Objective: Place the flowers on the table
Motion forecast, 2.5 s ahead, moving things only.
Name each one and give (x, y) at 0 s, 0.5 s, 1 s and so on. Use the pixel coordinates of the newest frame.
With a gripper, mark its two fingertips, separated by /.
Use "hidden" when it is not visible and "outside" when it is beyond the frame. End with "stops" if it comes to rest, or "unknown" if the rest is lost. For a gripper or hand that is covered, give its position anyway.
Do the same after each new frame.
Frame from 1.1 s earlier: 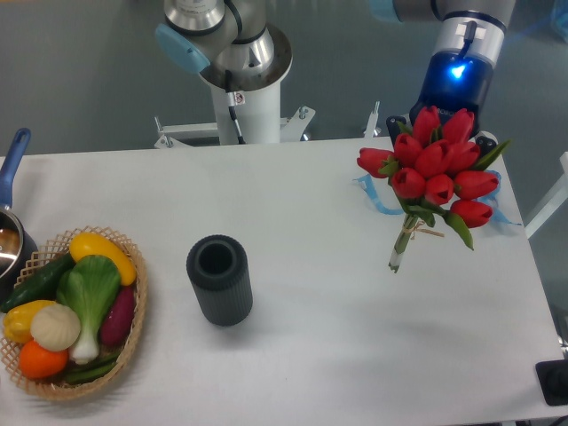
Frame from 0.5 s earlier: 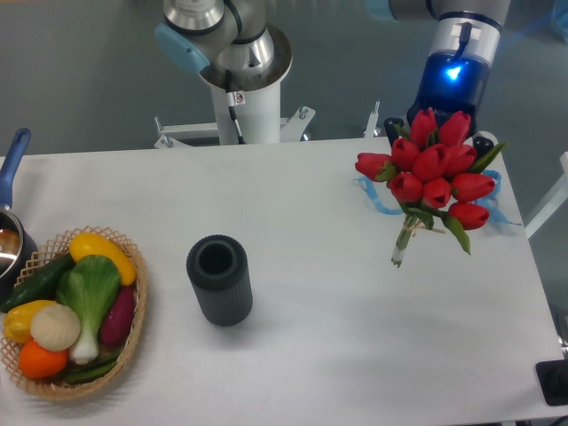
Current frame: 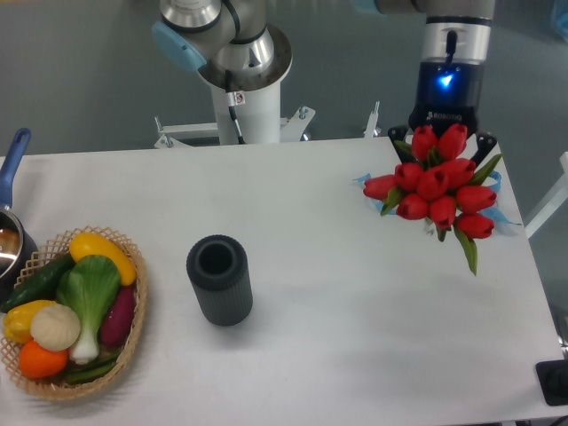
red tulip bouquet: (434, 189) (420, 205) (391, 244) (375, 281) (372, 307) (371, 312)
gripper: (440, 205)/(422, 203) (441, 197)/(425, 194) (402, 233)/(390, 227) (384, 286)/(373, 278) (397, 302)/(360, 274) (443, 272)/(395, 250)

